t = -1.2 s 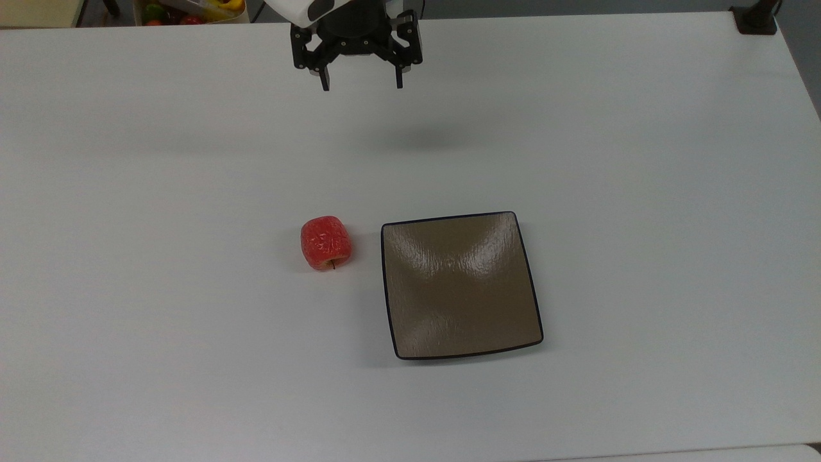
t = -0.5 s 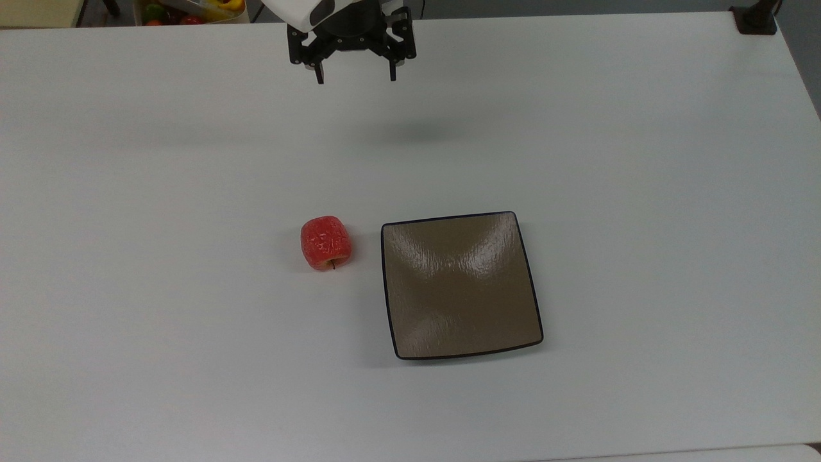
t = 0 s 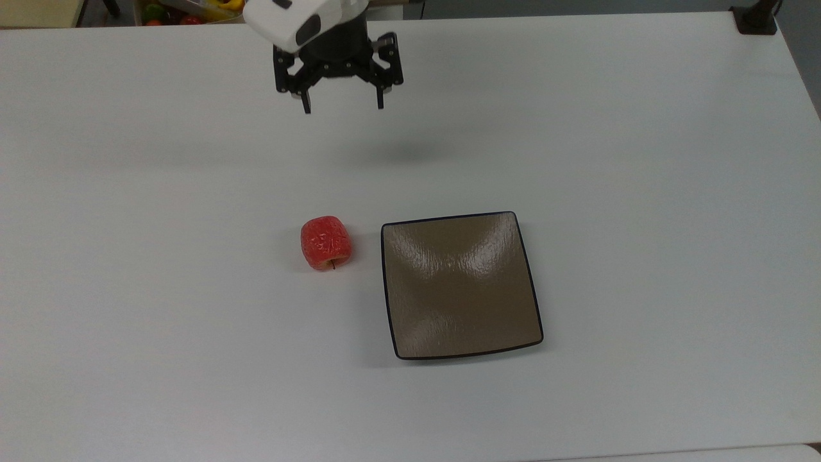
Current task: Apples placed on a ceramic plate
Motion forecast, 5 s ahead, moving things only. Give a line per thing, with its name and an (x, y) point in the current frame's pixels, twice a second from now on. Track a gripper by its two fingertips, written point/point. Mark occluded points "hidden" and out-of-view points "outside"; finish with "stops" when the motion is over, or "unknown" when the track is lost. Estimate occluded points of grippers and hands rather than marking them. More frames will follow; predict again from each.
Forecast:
red apple: (326, 243) (326, 243) (326, 243) (326, 243) (323, 244) (317, 249) (357, 252) (437, 267) (452, 275) (441, 277) (439, 286)
gripper: (309, 105)/(377, 99) (288, 169)/(352, 162) (282, 212)/(341, 201) (286, 232)/(344, 221) (293, 239)/(343, 229) (295, 243)/(336, 236) (317, 248)/(359, 241) (396, 244)/(442, 232) (389, 243)/(449, 227) (376, 202)/(436, 187) (340, 141)/(406, 132)

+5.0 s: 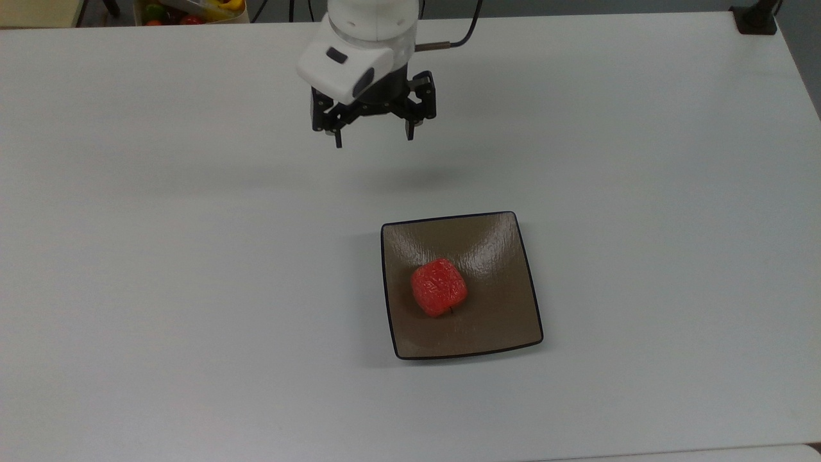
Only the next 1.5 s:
gripper: (342, 142)/(407, 133) (311, 100)/(382, 103) (308, 85)/(377, 88) (308, 85)/(376, 88)

